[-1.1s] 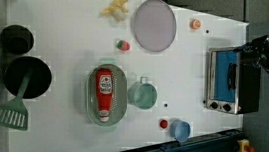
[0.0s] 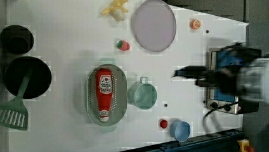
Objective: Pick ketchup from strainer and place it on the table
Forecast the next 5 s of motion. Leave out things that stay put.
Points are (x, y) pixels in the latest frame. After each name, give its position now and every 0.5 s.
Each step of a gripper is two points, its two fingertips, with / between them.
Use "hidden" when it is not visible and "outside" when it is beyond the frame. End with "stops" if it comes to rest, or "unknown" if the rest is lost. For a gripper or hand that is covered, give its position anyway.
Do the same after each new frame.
red ketchup bottle: (104, 92) (104, 92) (104, 92) (105, 92) (107, 93) (111, 93) (120, 85) (147, 69) (185, 45) (215, 45) (208, 53)
black robot gripper: (173, 76)/(194, 79) (142, 85)/(163, 87) (112, 94)/(132, 95) (96, 98)/(115, 99) (99, 95)/(116, 96) (103, 93)/(118, 95) (108, 84)/(127, 87) (134, 67)/(153, 72) (172, 44)/(190, 49) (204, 44)/(221, 49) (198, 52)/(214, 57)

